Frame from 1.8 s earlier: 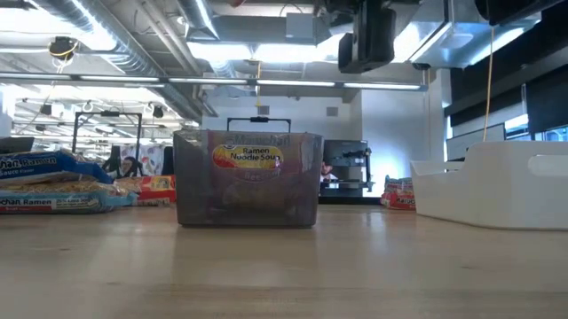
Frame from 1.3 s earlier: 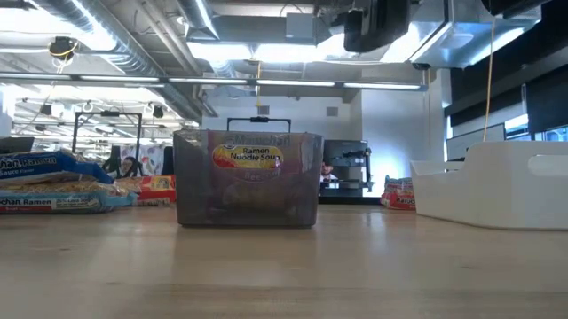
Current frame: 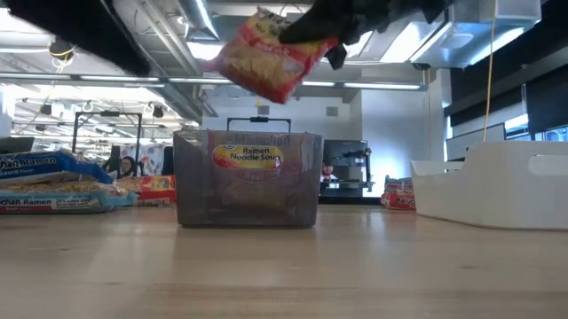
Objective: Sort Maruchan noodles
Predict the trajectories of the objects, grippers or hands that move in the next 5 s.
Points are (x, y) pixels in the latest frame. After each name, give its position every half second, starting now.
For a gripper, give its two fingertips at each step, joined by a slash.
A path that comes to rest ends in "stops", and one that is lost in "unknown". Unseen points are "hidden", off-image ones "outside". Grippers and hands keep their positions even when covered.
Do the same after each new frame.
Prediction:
red Maruchan beef ramen packet: (271, 55) (275, 57) (273, 78) (267, 112) (261, 145) (258, 162) (257, 167) (255, 176) (252, 198) stops
robot's left gripper: (153, 82)/(150, 84) (212, 47)/(210, 44) outside outside outside outside outside outside (183, 0)/outside (183, 6)/(182, 2) (182, 12)/(181, 9)
robot's right gripper: (279, 31)/(280, 39) (290, 33)/(289, 39) (276, 47)/(275, 52) (267, 85)/(266, 89) (264, 131)/(262, 132) (262, 137)/(261, 138) (258, 132)/(260, 130) (275, 86)/(276, 91) (280, 81)/(277, 90) (253, 149)/(255, 153) (252, 179)/(253, 181)

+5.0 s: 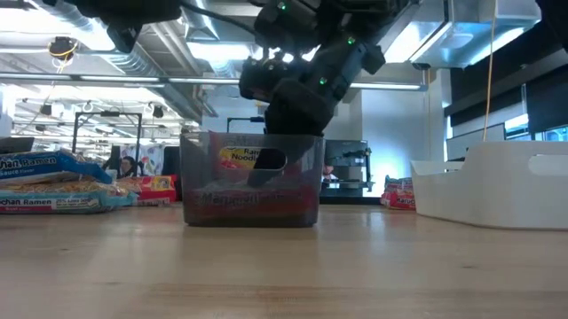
translucent gray plastic bin: (251, 180) (251, 180) (254, 179) (258, 178) (262, 178) (267, 177) (267, 177) (262, 178) stops
red Maruchan beef ramen packet: (253, 202) (253, 202) (256, 203) (258, 205) (264, 206) (271, 207) (270, 204) (266, 191) (250, 172) (260, 206) (260, 206)
red Maruchan beef ramen packet: (257, 174) (257, 174) (251, 173) (244, 172) (236, 170) (229, 168) (225, 166) (228, 169) stops
robot's right gripper: (252, 179)/(253, 181) (252, 180)/(252, 180) (243, 163)/(244, 165) (223, 169)/(227, 179) (231, 163)/(229, 175) (236, 195)/(234, 199) (227, 180)/(227, 180) (235, 160)/(235, 160) (234, 88)/(234, 88) (252, 102)/(252, 104) (237, 153)/(237, 158)

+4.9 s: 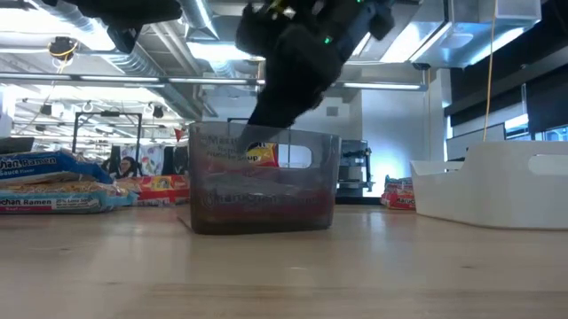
translucent gray plastic bin: (259, 178) (256, 178) (252, 177) (248, 177) (244, 178) stops
red Maruchan beef ramen packet: (230, 171) (225, 171) (221, 171) (214, 171) (207, 170) (207, 170) (207, 170) (207, 170) (207, 170) (209, 165) (212, 159)
robot's left gripper: (182, 12)/(181, 9) (183, 13)/(182, 10) (183, 15)/(182, 11) (183, 14)/(183, 11) (183, 14)/(183, 11) (200, 39)/(199, 36) (194, 60)/(193, 56) (217, 66)/(217, 56) (207, 134)/(215, 124) (211, 143)/(220, 128) (227, 129)/(233, 111)
robot's right gripper: (239, 139)/(239, 144) (233, 184)/(236, 183) (237, 202)/(237, 201) (235, 194)/(235, 194) (247, 131)/(247, 131) (324, 107)/(320, 110) (372, 153)/(356, 149) (361, 148)/(349, 146) (363, 158)/(352, 152) (373, 189)/(362, 179) (353, 178)/(343, 170)

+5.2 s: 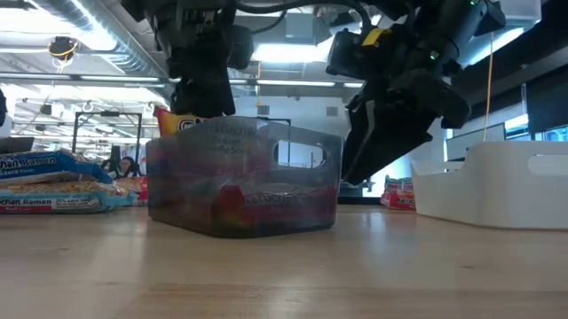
translucent gray plastic bin: (243, 177) (243, 177) (243, 177) (242, 177) (241, 177) (242, 176) (249, 175) (264, 175) stops
red Maruchan beef ramen packet: (212, 159) (209, 157) (202, 168) (201, 169) (205, 165) (212, 158) (228, 140) (257, 105) (289, 150) (309, 172) (310, 192)
robot's left gripper: (225, 131)/(231, 116) (221, 129)/(227, 113) (207, 129)/(215, 119) (213, 124)/(220, 117) (201, 145)/(207, 136) (214, 161)/(221, 152) (214, 156)/(217, 152) (255, 90)/(258, 86) (306, 130)/(309, 128) (310, 160)/(316, 157) (269, 99)/(274, 89)
robot's right gripper: (348, 175)/(339, 168) (347, 174)/(338, 167) (344, 173)/(336, 165) (339, 170)/(332, 162) (336, 168)/(328, 160) (334, 166)/(326, 159) (329, 163)/(323, 156) (383, 131)/(373, 129) (415, 130)/(406, 127) (412, 129)/(405, 126) (389, 123)/(383, 124)

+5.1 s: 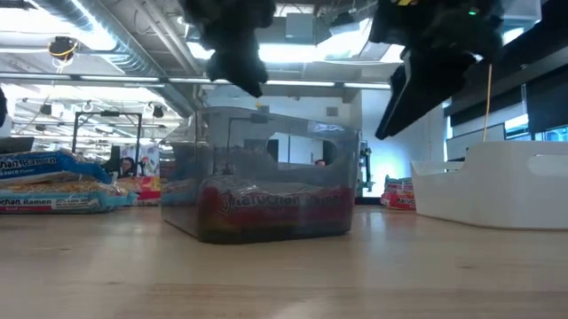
translucent gray plastic bin: (261, 175) (261, 175) (262, 175) (258, 175) (255, 175) (253, 174) (259, 174) (253, 174) (220, 174) stops
red Maruchan beef ramen packet: (273, 208) (273, 208) (275, 209) (273, 209) (270, 210) (270, 210) (279, 203) (277, 161) (275, 133) stops
robot's left gripper: (258, 95)/(262, 83) (245, 160)/(251, 150) (247, 188)/(257, 182) (256, 182)/(265, 177) (249, 158)/(238, 162) (235, 205)/(224, 209) (257, 182)/(248, 185) (289, 109)/(282, 106) (286, 108)/(287, 98) (276, 116)/(296, 89) (288, 101)/(313, 62)
robot's right gripper: (386, 126)/(379, 129) (371, 87)/(359, 108) (357, 128)/(348, 139) (353, 153)/(345, 159) (351, 151)/(344, 157) (344, 136)/(337, 147) (346, 144)/(339, 152) stops

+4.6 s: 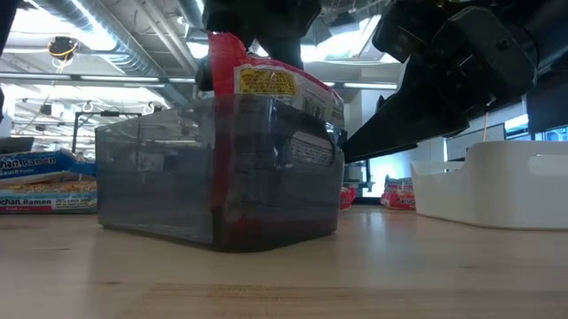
red Maruchan beef ramen packet: (275, 131) (275, 131) (275, 131) (273, 139) (272, 144) (255, 96) (248, 58) (279, 64) (291, 173) (293, 188) (293, 188)
robot's left gripper: (275, 116)/(298, 88) (289, 102)/(314, 66) (288, 109)/(315, 80) (293, 134)/(320, 113) (293, 125)/(307, 113) (279, 100)/(290, 86) (260, 9)/outside (291, 50)/(296, 46) (304, 147)/(309, 152) (300, 134)/(307, 139) (174, 103)/(171, 94)
robot's right gripper: (342, 146)/(338, 152) (342, 146)/(338, 152) (341, 145)/(338, 151) (339, 144)/(337, 150) (339, 144)/(337, 150) (338, 140)/(336, 146) (356, 82)/(351, 99) (391, 59)/(387, 74) (402, 85)/(400, 91) (400, 94)/(398, 98) (364, 113)/(363, 118)

